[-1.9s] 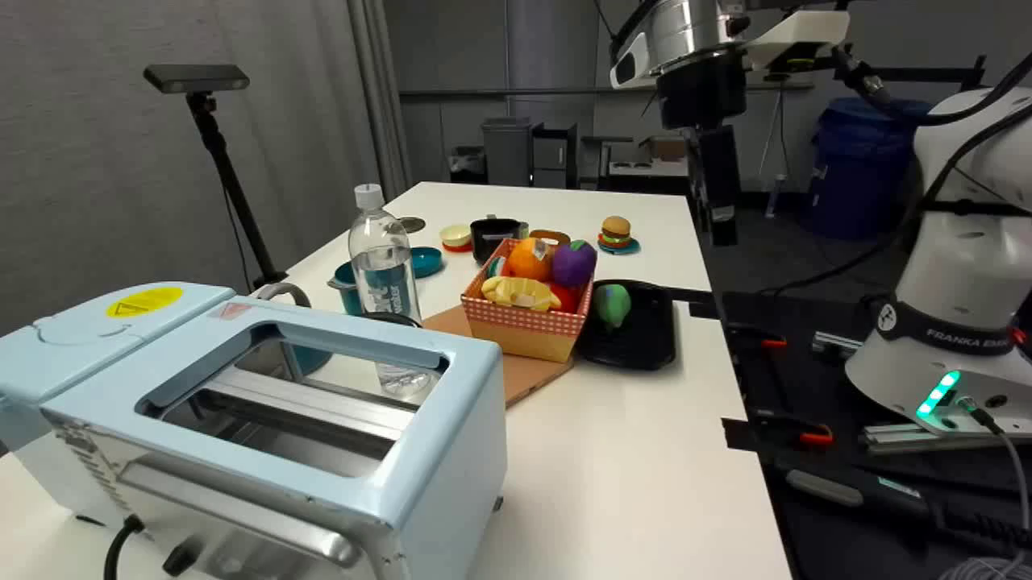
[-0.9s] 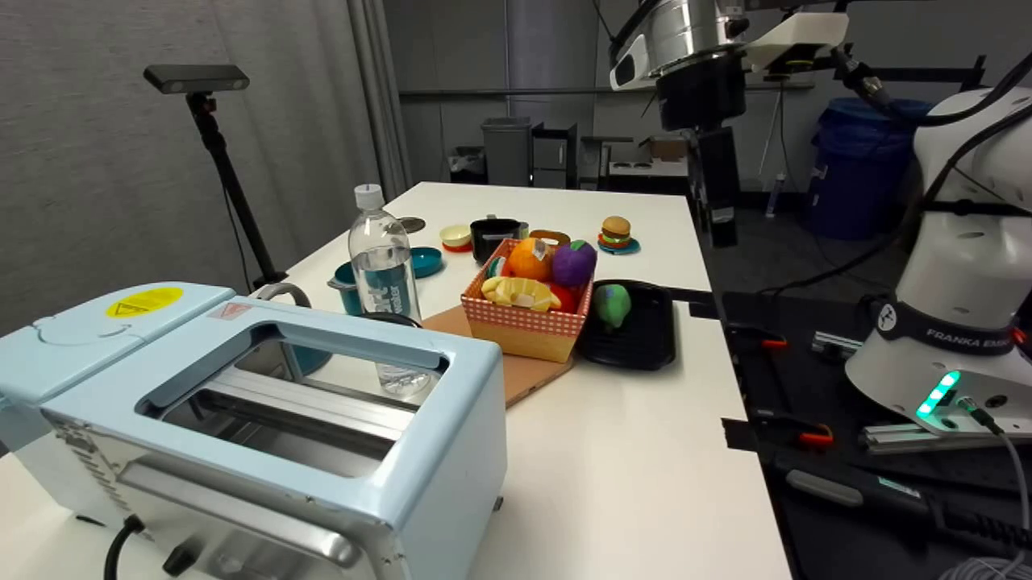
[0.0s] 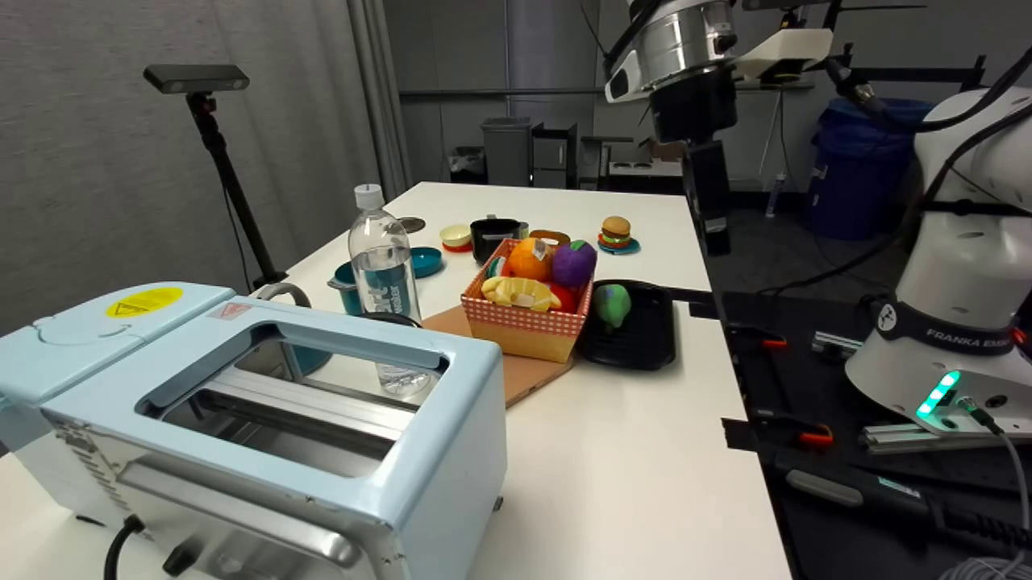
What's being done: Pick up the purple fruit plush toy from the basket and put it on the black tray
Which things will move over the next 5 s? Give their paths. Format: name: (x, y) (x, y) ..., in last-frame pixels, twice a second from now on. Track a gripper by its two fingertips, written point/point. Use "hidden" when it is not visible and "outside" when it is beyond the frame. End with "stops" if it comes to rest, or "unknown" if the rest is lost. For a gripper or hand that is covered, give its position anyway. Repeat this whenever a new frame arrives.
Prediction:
gripper: (708, 237)/(718, 254) (681, 227)/(687, 251) (648, 222)/(646, 249) (619, 219)/(608, 246) (596, 222)/(582, 249) (581, 228)/(567, 256) (564, 246)/(550, 276) (557, 247)/(542, 278) (557, 227)/(540, 255) (585, 226)/(567, 252) (600, 255)/(588, 284)

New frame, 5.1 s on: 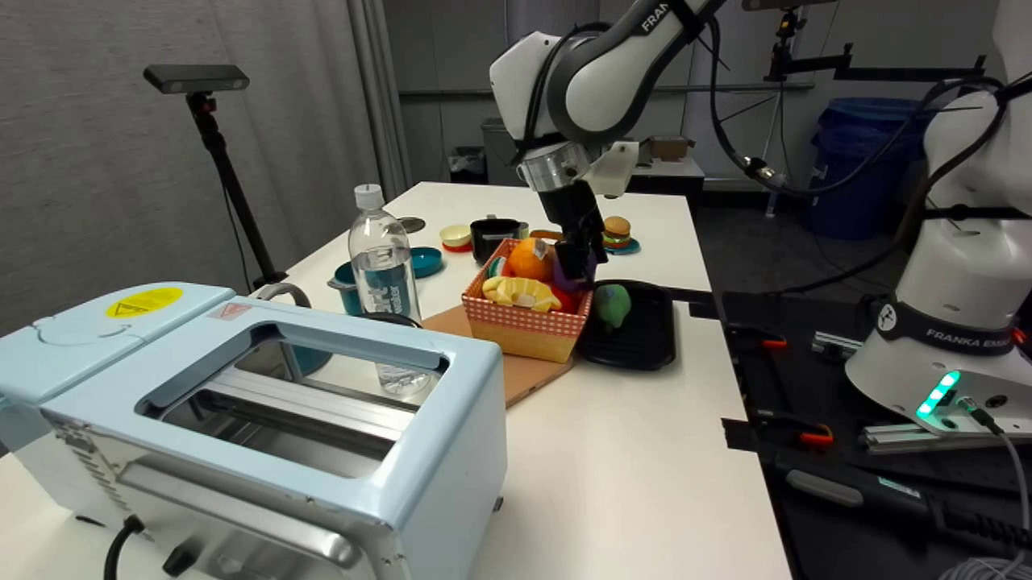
purple fruit plush toy: (572, 269) (569, 275) (566, 271) (565, 266) (572, 266) (572, 267) (570, 274) (565, 277) (564, 276) (561, 265) (590, 252)
gripper: (601, 260)/(590, 289) (602, 274)/(594, 307) (599, 267)/(592, 300) (585, 241)/(576, 272) (582, 232)/(571, 262) (586, 236)/(574, 265) (585, 248)/(576, 276) (586, 266)/(582, 278) (585, 271)/(584, 273) (583, 258)/(583, 261) (615, 248)/(615, 250)

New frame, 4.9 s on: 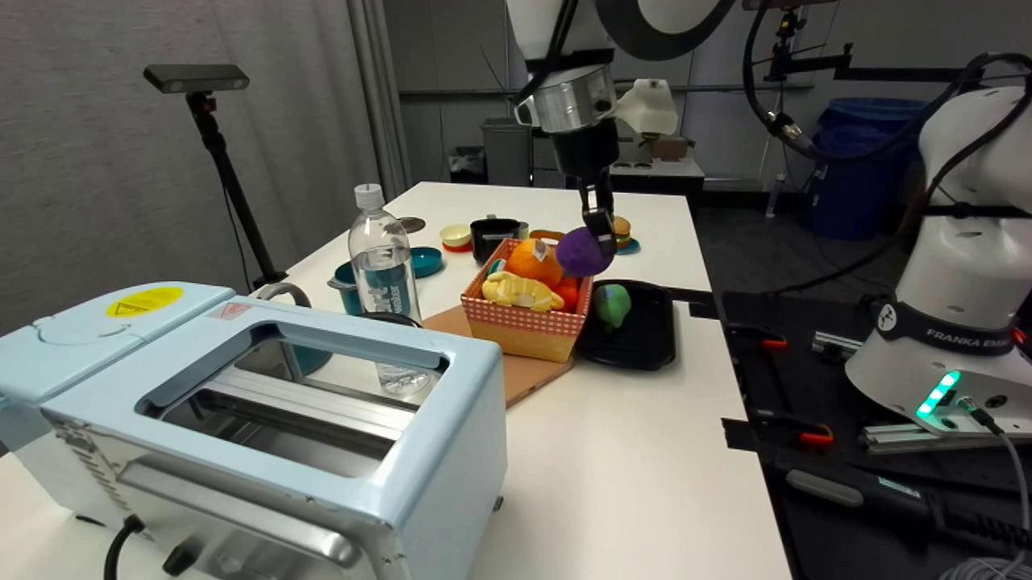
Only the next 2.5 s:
purple fruit plush toy: (585, 251) (623, 254) (634, 272) (643, 291) (646, 305) (645, 309)
gripper: (609, 248)/(609, 250) (648, 250)/(648, 252) (663, 252)/(664, 254) (668, 249)/(671, 264) (670, 234)/(675, 267) (673, 235)/(679, 269)

